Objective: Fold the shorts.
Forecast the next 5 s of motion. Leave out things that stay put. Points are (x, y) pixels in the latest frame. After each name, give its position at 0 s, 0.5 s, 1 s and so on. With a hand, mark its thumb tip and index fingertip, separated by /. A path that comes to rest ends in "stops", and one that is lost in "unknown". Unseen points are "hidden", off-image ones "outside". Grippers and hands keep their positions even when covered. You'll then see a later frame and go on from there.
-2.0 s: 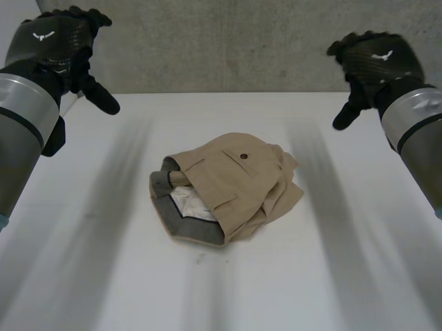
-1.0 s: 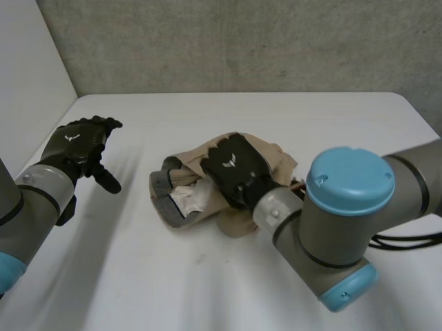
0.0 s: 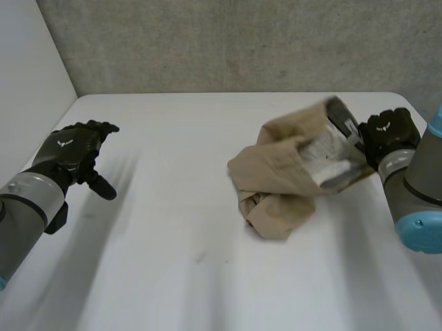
khaki shorts: (298, 167) (307, 183) (303, 182) (282, 184) (280, 155) (231, 123) (252, 197) (261, 199) (260, 198) (261, 192) (273, 191)
left robot hand: (113, 197)/(117, 129) (144, 193)/(154, 125) (193, 192)/(207, 127) (218, 192)/(225, 131) (166, 110)/(164, 90) (108, 40)/(97, 14) (180, 141)/(183, 114) (180, 154)/(195, 92) (190, 250)/(203, 210) (162, 193)/(166, 179) (155, 167)/(160, 153)
right robot hand: (364, 154)/(359, 137) (332, 176)/(308, 114) (308, 193)/(298, 162) (277, 136)/(257, 109) (348, 90)/(329, 58) (394, 36)/(399, 12) (299, 130)/(290, 106) (326, 167)/(303, 119) (374, 233)/(347, 195) (372, 186)/(360, 164) (382, 149)/(372, 125)

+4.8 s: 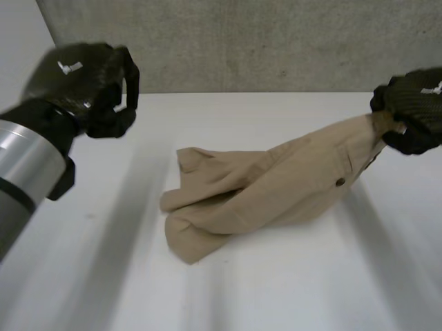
khaki shorts: (267, 185) (284, 200) (286, 197) (283, 197) (272, 194) (260, 190) (259, 159) (256, 160) (241, 210) (242, 205) (238, 206)
left robot hand: (131, 113)/(133, 105) (191, 249)/(201, 225) (199, 263)/(212, 227) (205, 236)/(214, 213) (199, 208)/(204, 192) (189, 180)/(191, 168) (148, 95)/(147, 86) (126, 57)/(124, 48) (159, 127)/(161, 94) (159, 184)/(173, 116) (157, 247)/(171, 203)
right robot hand: (386, 137)/(376, 112) (375, 167)/(367, 144) (360, 165)/(353, 143) (353, 166)/(346, 125) (351, 181)/(345, 147) (350, 199)/(345, 178) (385, 119)/(379, 108) (393, 57)/(386, 46) (334, 142)/(324, 112) (331, 200)/(310, 157) (333, 256)/(306, 218)

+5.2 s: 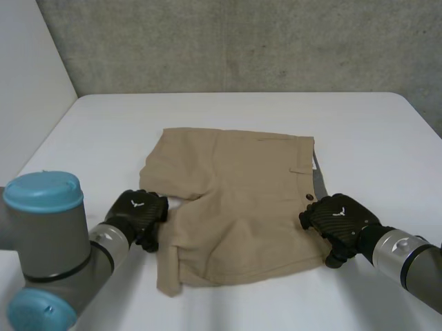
khaki shorts: (235, 207) (221, 209) (221, 209) (221, 210) (221, 210) (221, 208) (220, 205) (219, 200) (220, 199) (227, 199) (244, 204)
left robot hand: (155, 248)/(164, 220) (124, 188)/(128, 174) (133, 216)/(137, 192) (141, 244)/(145, 209) (135, 262)/(149, 214) (130, 255)/(151, 207) (145, 277)/(158, 241) (142, 294)/(154, 262) (132, 265)/(142, 242) (131, 237)/(138, 223) (129, 201)/(133, 191)
right robot hand: (330, 263)/(305, 226) (327, 263)/(308, 237) (325, 263)/(308, 239) (322, 263)/(308, 241) (324, 260)/(311, 242) (328, 255)/(315, 239) (326, 239)/(318, 228) (321, 229)/(315, 217) (321, 233)/(315, 220) (335, 223)/(329, 211) (361, 205)/(356, 194)

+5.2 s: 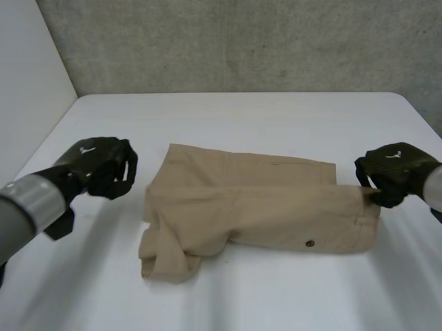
khaki shorts: (250, 206) (246, 206) (243, 206) (244, 206) (244, 206) (244, 207) (241, 201) (232, 186) (224, 170) (227, 183) (230, 195)
left robot hand: (128, 186)/(131, 179) (161, 199)/(169, 174) (178, 208)/(188, 175) (171, 210)/(180, 186) (165, 212)/(171, 196) (167, 213)/(174, 193) (159, 199)/(166, 177) (133, 164)/(137, 147) (106, 129)/(108, 116) (130, 137)/(133, 122) (153, 146)/(159, 129)
right robot hand: (372, 198)/(367, 187) (350, 178)/(340, 161) (338, 168)/(326, 149) (340, 174)/(328, 155) (342, 179)/(331, 162) (342, 184)/(331, 167) (352, 182)/(342, 166) (378, 171)/(369, 156) (405, 160)/(396, 146) (379, 161)/(369, 142) (353, 163)/(341, 138)

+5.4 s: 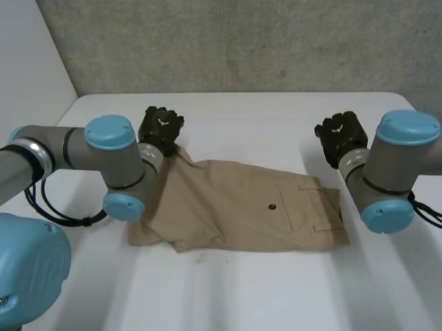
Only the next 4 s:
khaki shorts: (233, 205) (236, 205) (239, 205) (242, 205) (244, 207) (244, 207) (248, 207) (266, 218) (236, 221)
left robot hand: (171, 152)/(180, 134) (169, 157)/(179, 136) (168, 162)/(179, 137) (166, 168)/(178, 139) (165, 171)/(180, 137) (158, 204)/(171, 164) (153, 216)/(167, 172) (142, 208)/(156, 156) (129, 188)/(142, 131)
right robot hand: (333, 164)/(318, 134) (335, 173)/(324, 148) (337, 182)/(330, 162) (340, 191)/(336, 176) (352, 182)/(338, 136) (343, 263)/(327, 214) (347, 233)/(336, 212) (343, 204)/(322, 177) (222, 248)/(172, 201)

